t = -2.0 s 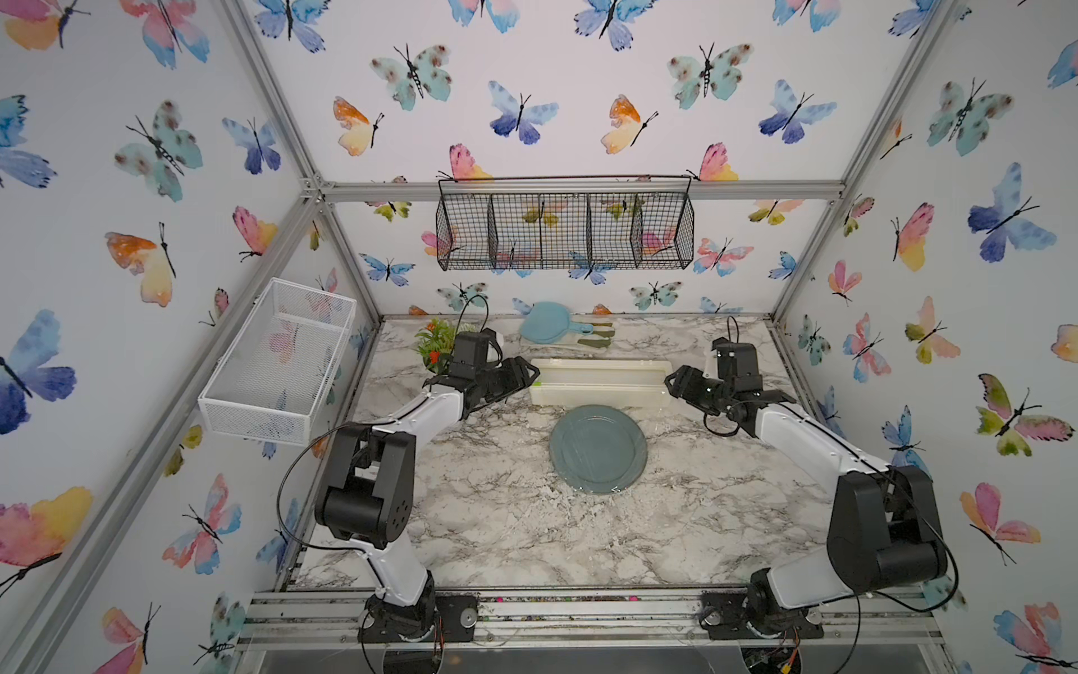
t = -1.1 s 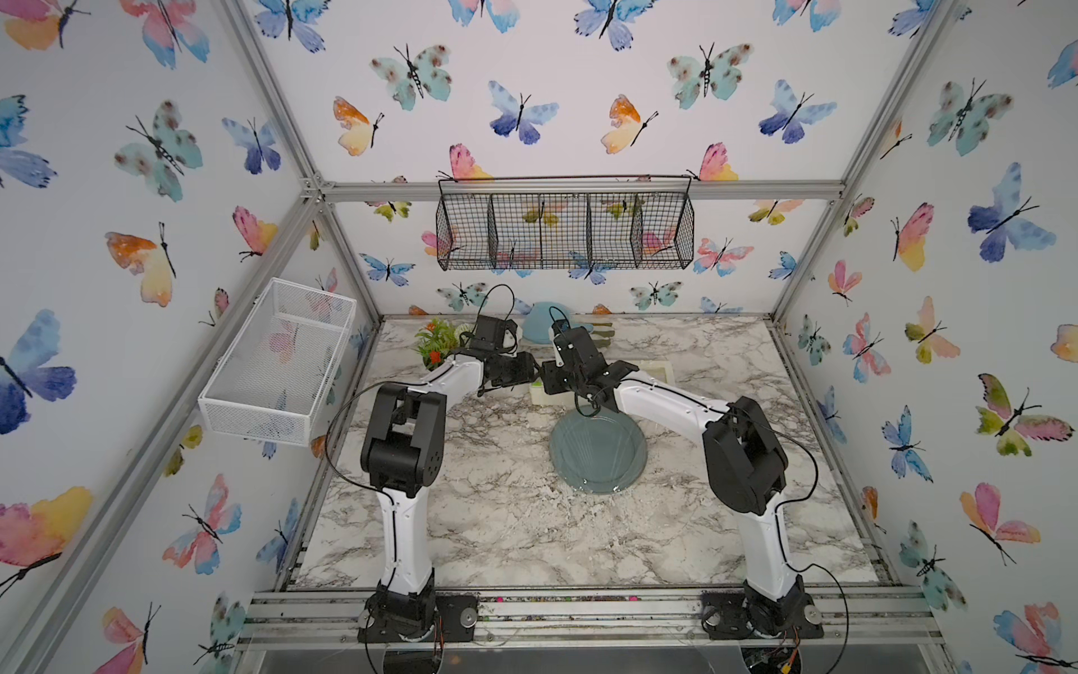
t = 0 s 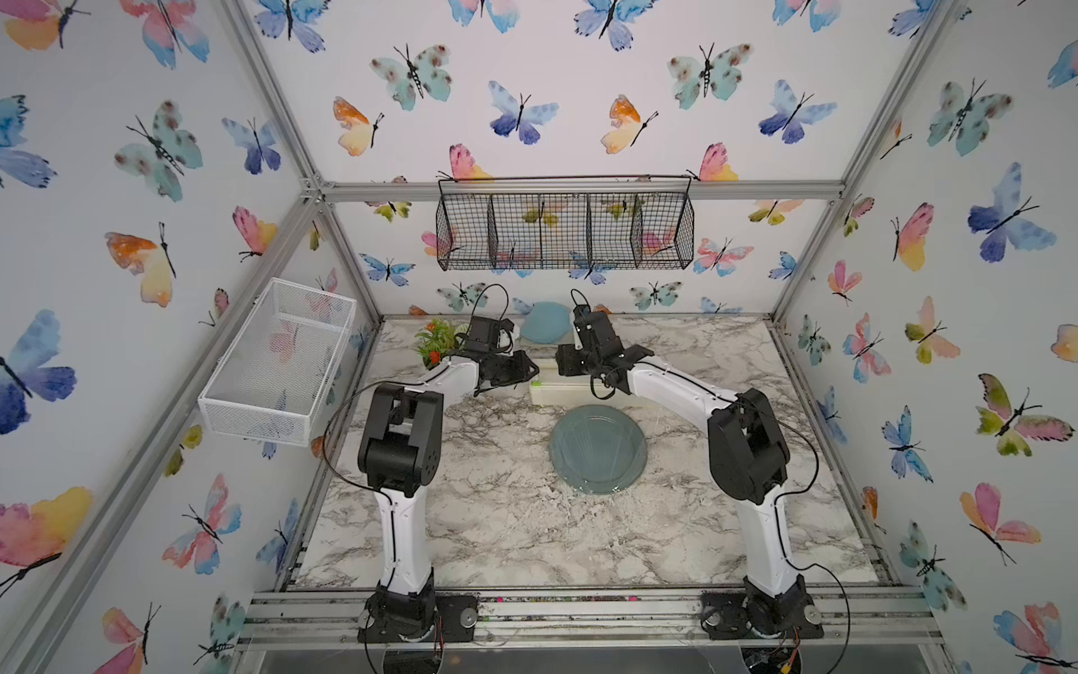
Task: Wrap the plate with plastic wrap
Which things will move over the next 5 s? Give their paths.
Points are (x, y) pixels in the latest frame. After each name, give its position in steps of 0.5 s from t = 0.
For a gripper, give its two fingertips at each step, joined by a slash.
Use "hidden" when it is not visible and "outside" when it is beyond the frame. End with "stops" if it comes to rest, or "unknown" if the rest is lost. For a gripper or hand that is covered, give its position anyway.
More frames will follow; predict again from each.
right gripper: (559, 369)/(558, 361) (549, 378)/(548, 369) (539, 387)/(538, 377) (529, 396)/(529, 386) (531, 398)/(531, 388) (536, 399)/(536, 389) (541, 399)/(541, 389) stops

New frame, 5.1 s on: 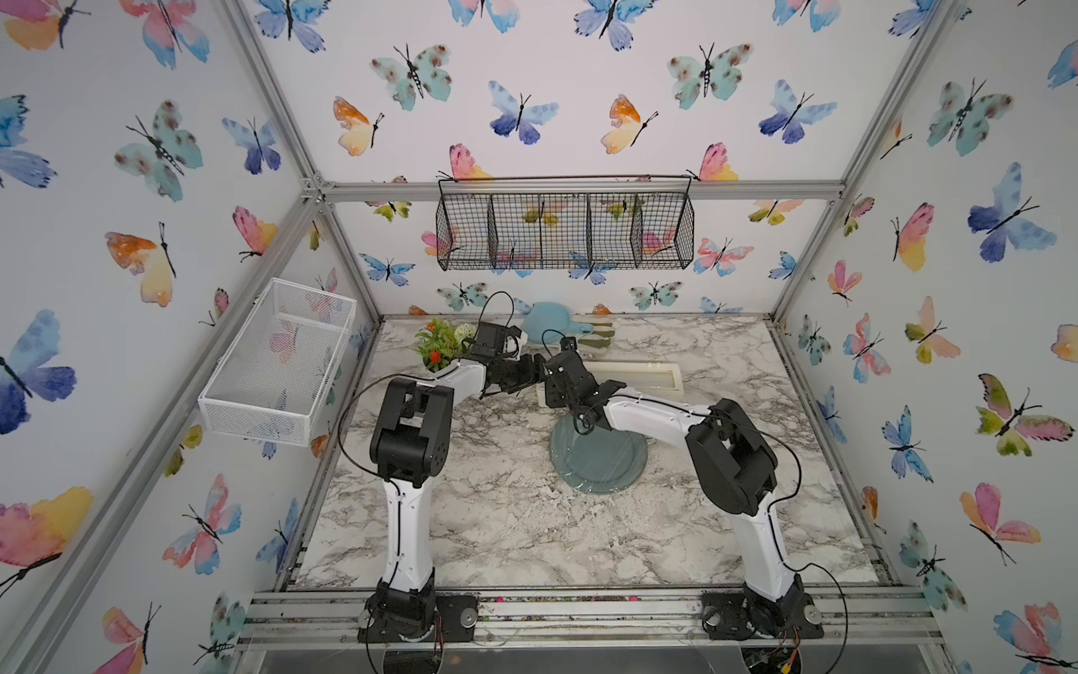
right gripper: (547, 399)/(547, 389) (549, 399)/(549, 389) (554, 398)/(554, 388) (558, 392)/(558, 383) (555, 391)/(555, 383) (547, 394)/(547, 386) (550, 394)/(550, 386) (552, 394)/(552, 386) (562, 394)/(562, 386) (570, 396)/(570, 388) (576, 396)/(576, 388)

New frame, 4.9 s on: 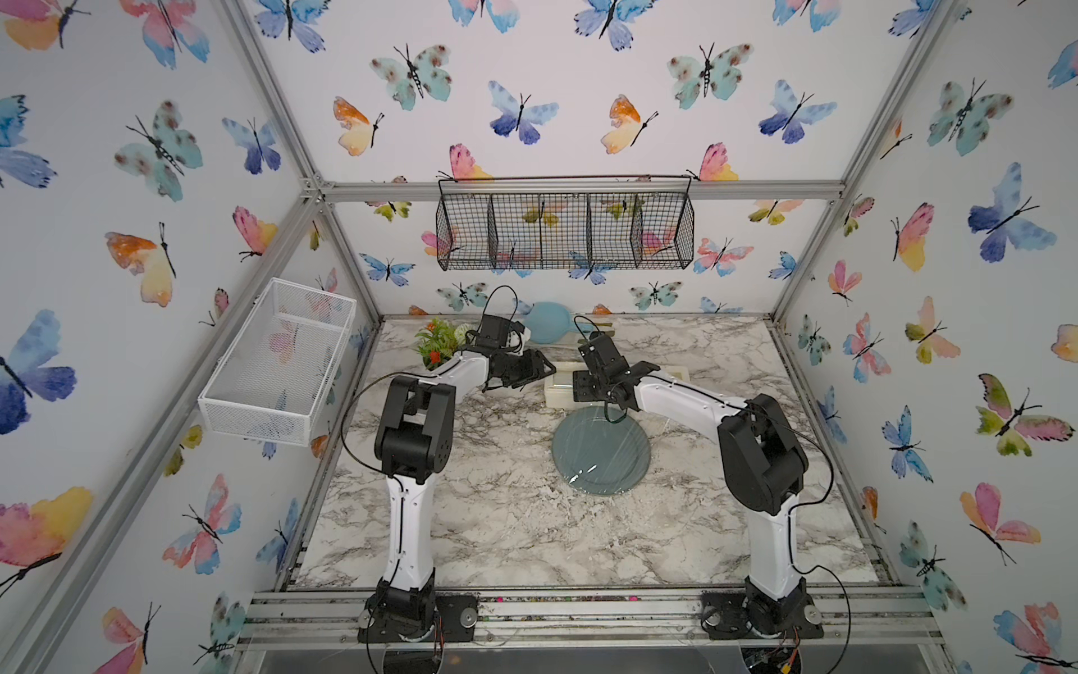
left gripper: (556, 372)/(554, 367) (558, 374)/(556, 369) (558, 373)/(556, 369) (558, 372)/(556, 369) (558, 372)/(556, 369) (560, 372)/(559, 368) (561, 372)/(559, 367) (552, 376)/(551, 371) (541, 381)/(540, 376) (531, 386)/(529, 381) (546, 385)/(546, 379)
right gripper: (574, 396)/(574, 388) (584, 396)/(584, 388) (595, 396)/(595, 388) (611, 396)/(611, 388) (632, 396)/(632, 388) (640, 396)/(640, 388) (638, 394)/(638, 386) (644, 395)/(644, 387) (653, 396)/(653, 388) (662, 398)/(662, 389) (667, 399)/(667, 391)

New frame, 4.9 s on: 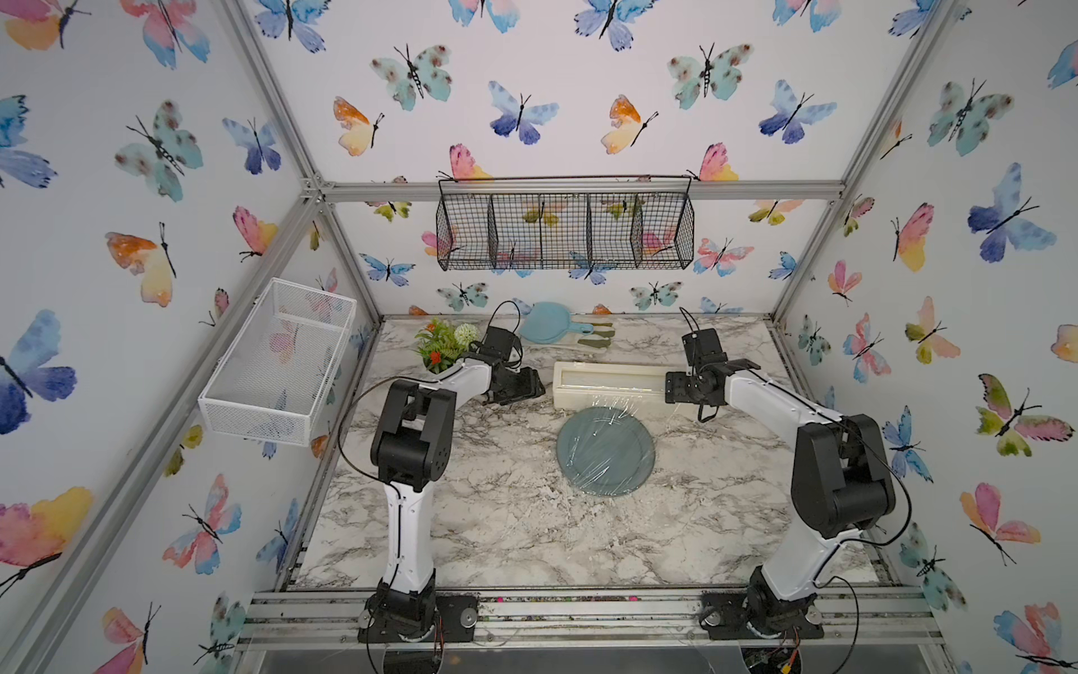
left gripper: (544, 394)/(544, 389) (556, 347)/(554, 340) (561, 384)/(559, 377) (563, 384)/(563, 377) (563, 381)/(563, 375) (563, 381)/(563, 374) (564, 381)/(564, 374) (563, 380)/(563, 374) (560, 379)/(560, 373) (608, 367)/(608, 360) (614, 379)/(614, 372)
right gripper: (667, 399)/(667, 391) (667, 399)/(667, 391) (667, 399)/(667, 391) (670, 399)/(670, 391) (677, 399)/(677, 391) (683, 399)/(683, 391) (687, 399)/(687, 391) (691, 398)/(691, 390) (703, 395)/(703, 388) (676, 427)/(677, 421) (661, 415)/(662, 409)

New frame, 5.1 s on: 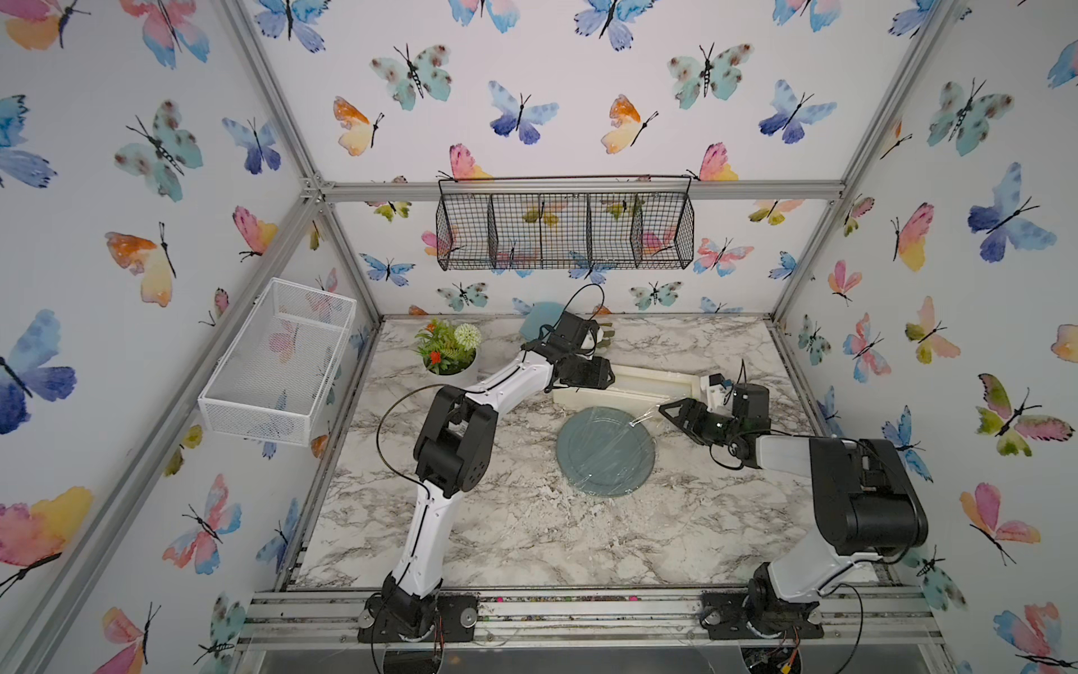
left gripper: (613, 382)/(613, 376) (618, 374)/(618, 367) (615, 373)/(615, 367) (606, 377)/(606, 370) (597, 391)/(597, 385) (603, 418)/(603, 412) (605, 421)/(605, 416) (601, 424)/(603, 419) (585, 420)/(588, 415) (570, 411)/(572, 406) (568, 416)/(571, 411)
right gripper: (659, 409)/(660, 404) (657, 389)/(659, 386) (660, 401)/(662, 397) (666, 401)/(668, 396) (673, 416)/(675, 411) (668, 432)/(670, 427) (659, 436)/(660, 432) (649, 433)/(651, 430) (640, 428)/(642, 424) (637, 424)/(639, 419) (633, 415)/(635, 409)

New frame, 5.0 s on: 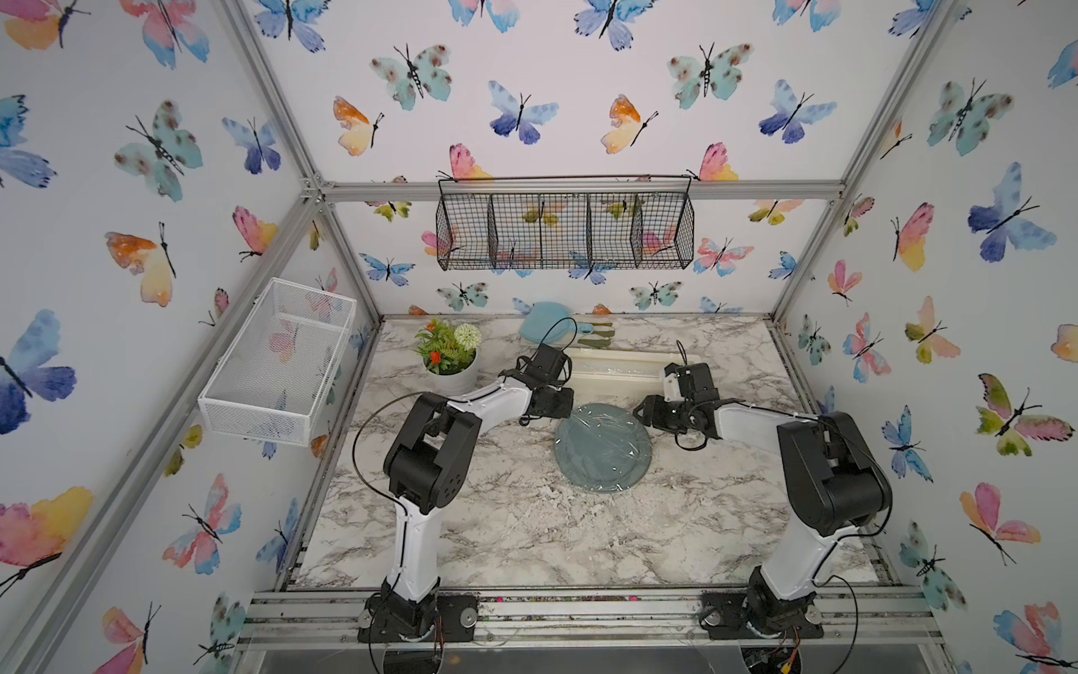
left gripper: (568, 416)/(571, 411) (568, 415)/(571, 409) (566, 416)/(569, 411) (566, 419)/(569, 414) (561, 404)/(564, 398) (563, 421)/(563, 416) (569, 450)/(569, 445) (568, 453)/(568, 448) (565, 449)/(565, 444) (560, 441)/(562, 435) (550, 422)/(556, 414)

